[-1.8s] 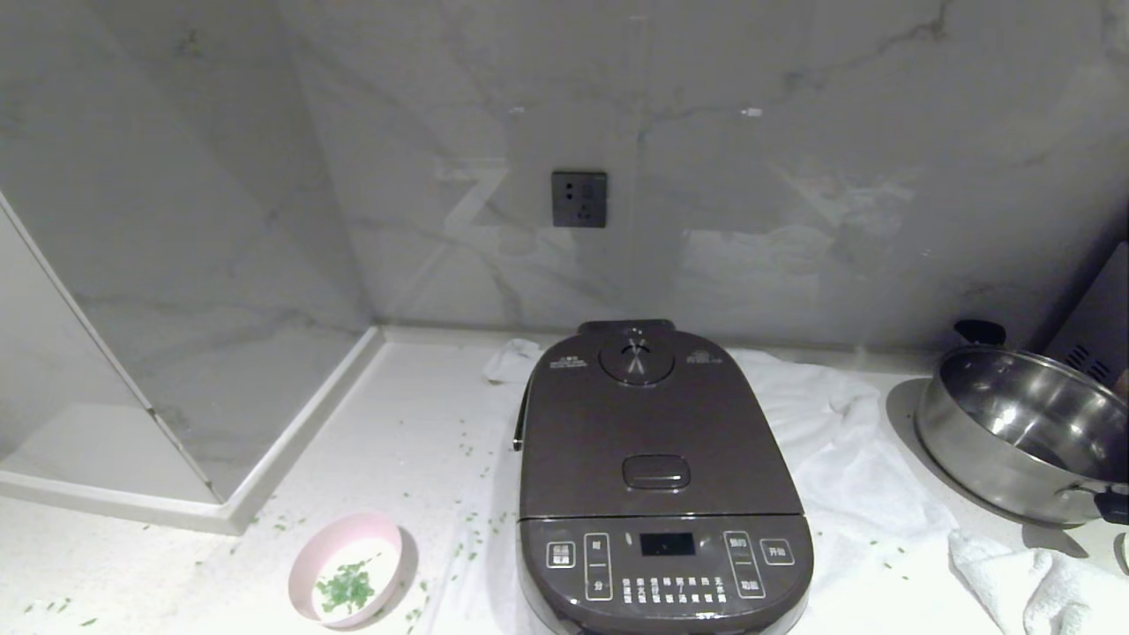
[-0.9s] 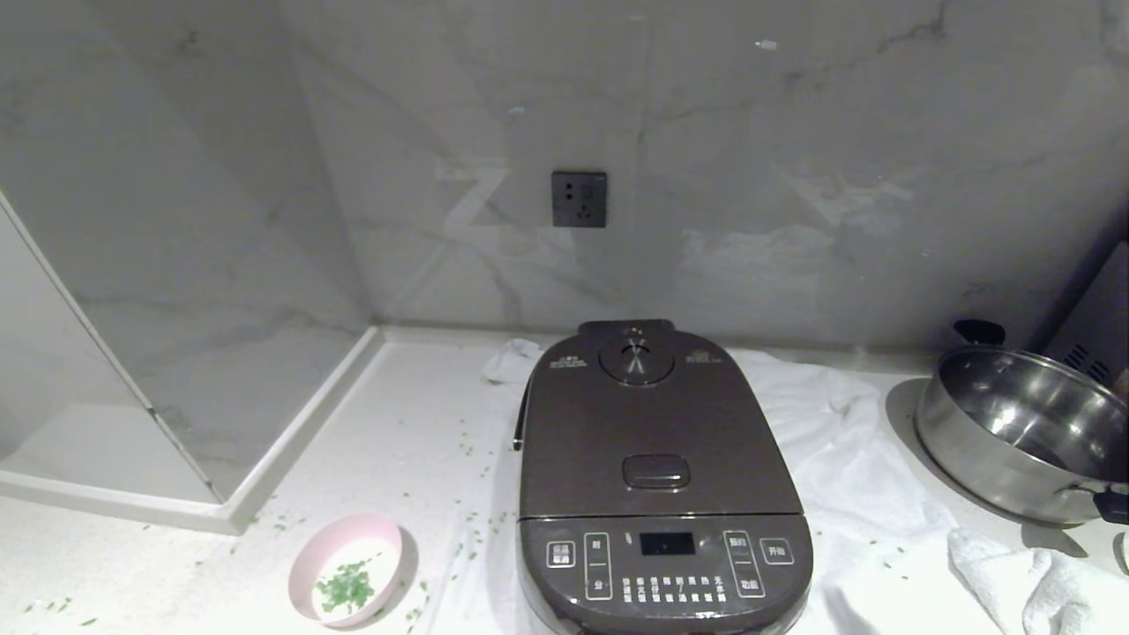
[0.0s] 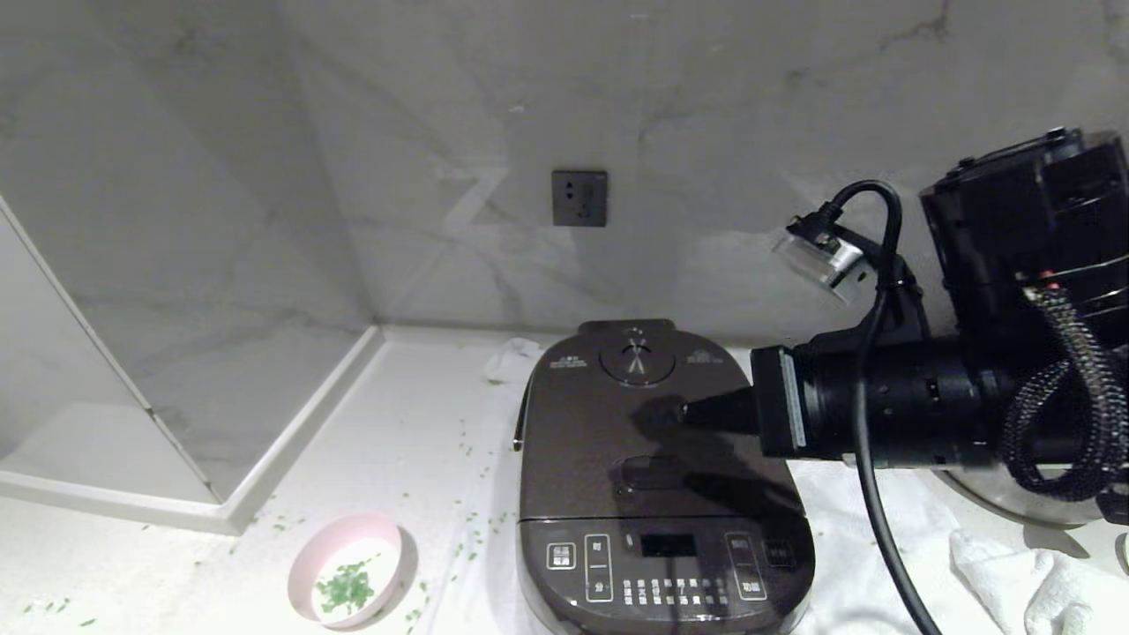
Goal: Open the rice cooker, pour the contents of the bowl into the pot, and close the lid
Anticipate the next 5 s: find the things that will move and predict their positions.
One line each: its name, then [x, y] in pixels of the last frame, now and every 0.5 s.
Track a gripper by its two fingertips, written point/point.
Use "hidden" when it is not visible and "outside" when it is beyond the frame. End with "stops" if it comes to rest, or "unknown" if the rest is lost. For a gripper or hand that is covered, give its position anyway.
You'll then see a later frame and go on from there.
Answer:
brown rice cooker lid: [651, 425] [651, 425] [651, 425] [651, 425] [651, 424] [651, 422] [652, 390] [653, 314] [655, 282] stops
robot's right gripper: [674, 421]/[675, 421] [646, 458]/[647, 458] [669, 478]/[671, 479] [663, 476]/[664, 476] [666, 472]/[667, 472] [662, 480]/[663, 480] [672, 390]/[674, 391] [731, 279]/[733, 279] [912, 185]/[914, 185] outside outside

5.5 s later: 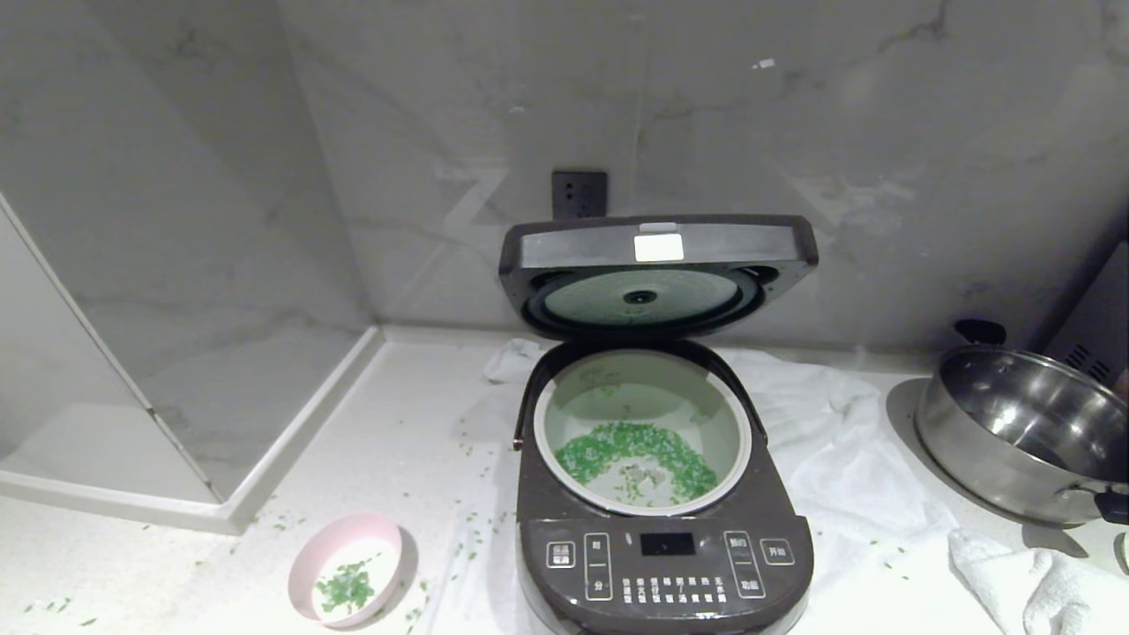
brown rice cooker lid: [656, 273] [656, 272] [656, 272] [656, 270] [656, 269] [656, 269] [656, 268] [656, 268] [657, 254] [657, 238] [658, 222]

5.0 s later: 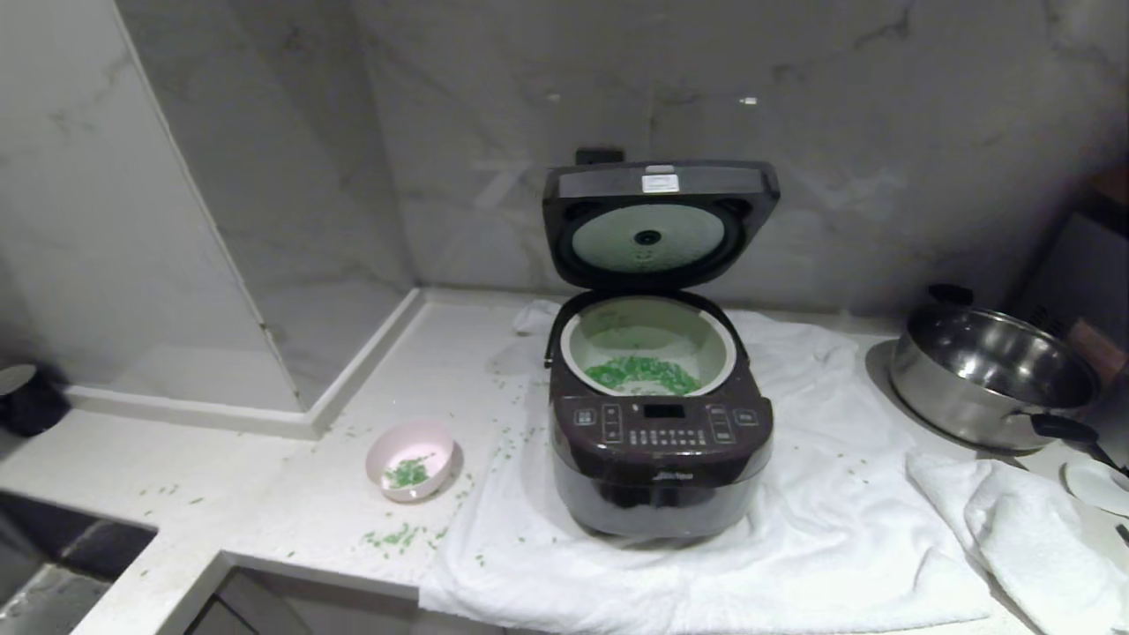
brown rice cooker lid: [658, 222] [911, 240] [1085, 285] [1107, 327] [1106, 358] stops
chrome faucet handle: hidden [48, 443] [243, 370] [254, 382] [240, 401] [239, 401] [239, 402] [238, 402] hidden [238, 402] [238, 402]
robot's left gripper: outside outside outside outside outside outside outside/[2, 501] [183, 429]/[187, 428] [221, 422]/[231, 416] [181, 422]/[239, 394] [168, 427]/[237, 389]

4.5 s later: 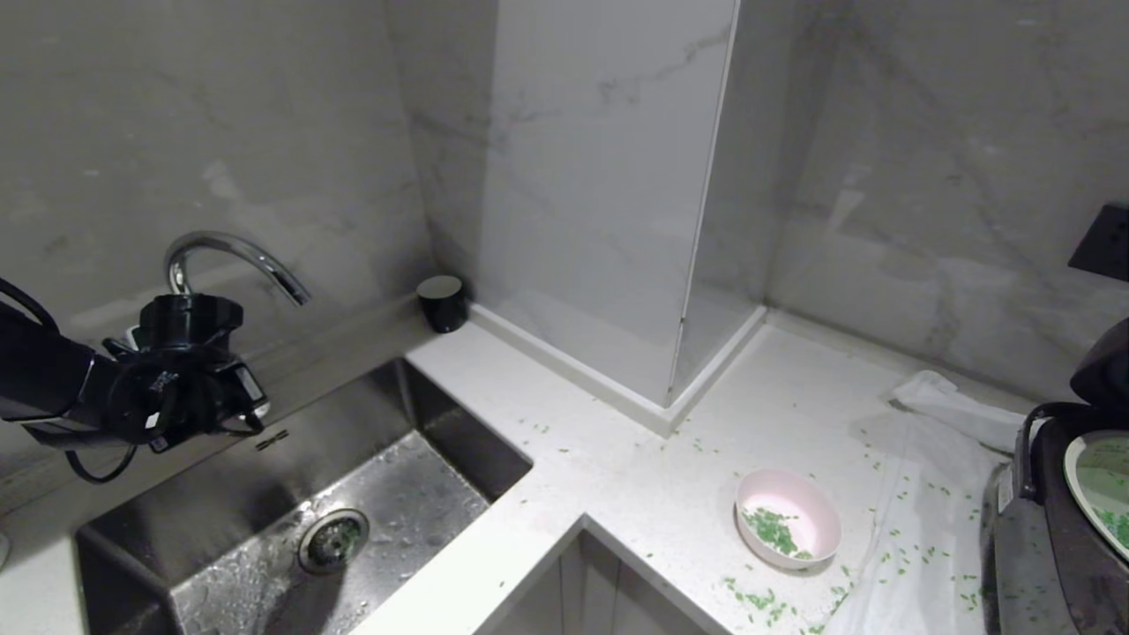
robot's left gripper: [183, 422]/[239, 394] [169, 427]/[238, 390] [159, 417]/[230, 374] [158, 416]/[230, 372] [170, 411]/[227, 377] [191, 395]/[202, 388] [193, 400]/[204, 393] [193, 405]/[204, 399] stops

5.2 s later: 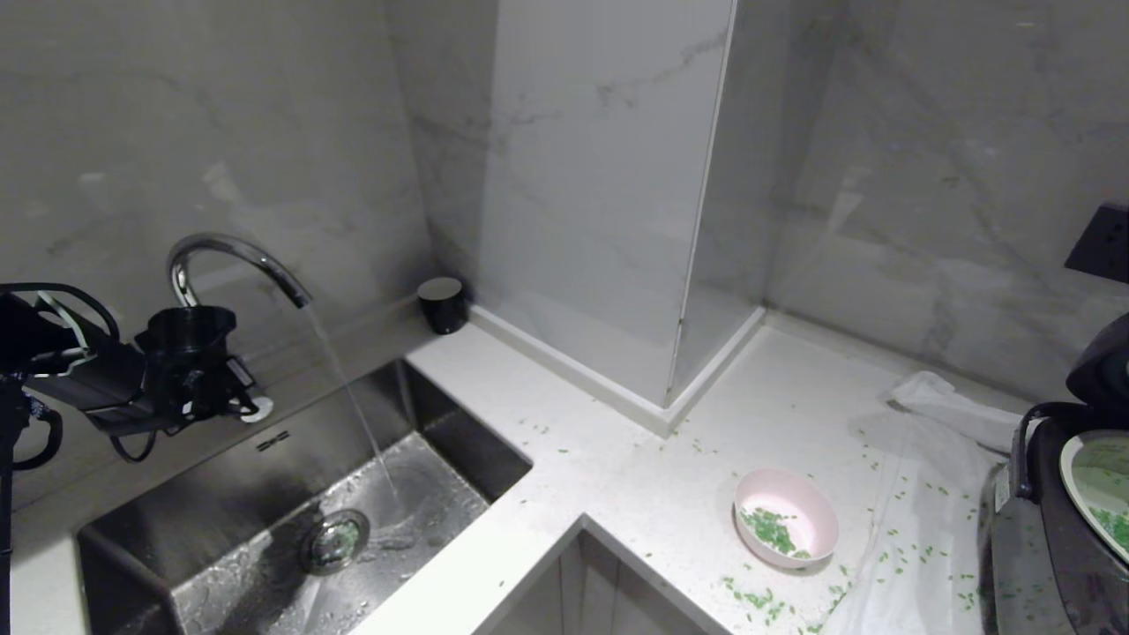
robot's left gripper: [197, 411]/[208, 405] [191, 417]/[214, 404] [172, 422]/[227, 389] [172, 427]/[234, 390] [190, 407]/[201, 401] [186, 407]/[188, 405] [185, 412]/[187, 410] [186, 435]/[219, 410] [164, 434]/[221, 392] [181, 428]/[246, 380] [172, 430]/[239, 380]

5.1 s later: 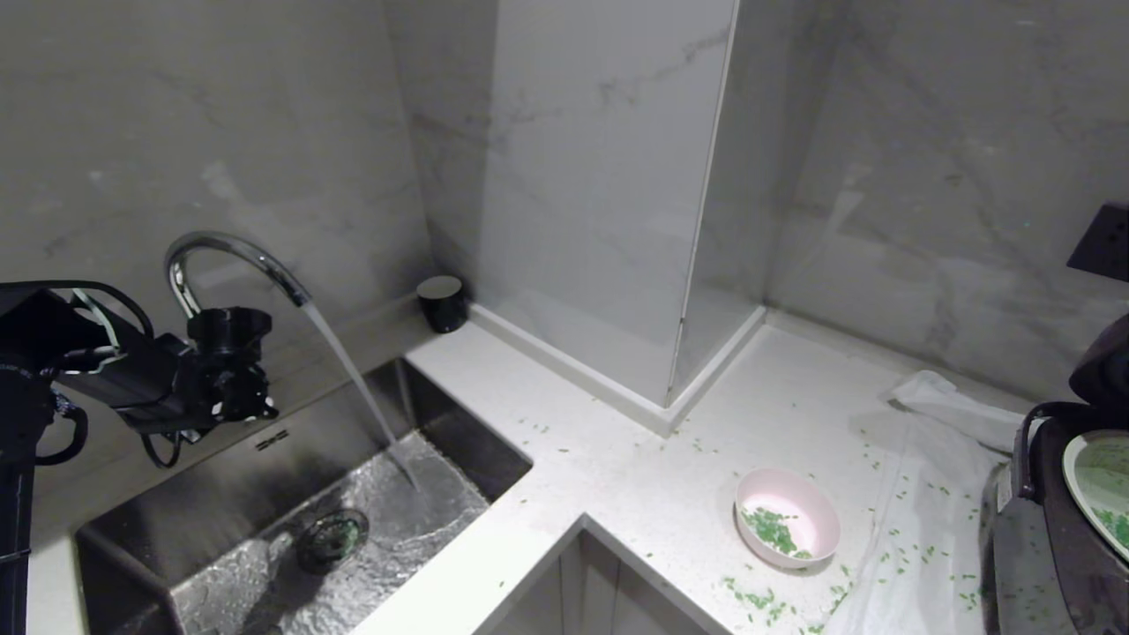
robot's left gripper: [174, 427]/[239, 379] [202, 412]/[224, 394] [199, 402]/[203, 399] [196, 403]/[200, 400] [206, 403]/[210, 400] [206, 404]/[210, 401] [207, 407]/[211, 404] [207, 408]/[211, 405] [206, 408]/[212, 404] [185, 422]/[228, 391] [171, 424]/[234, 380]

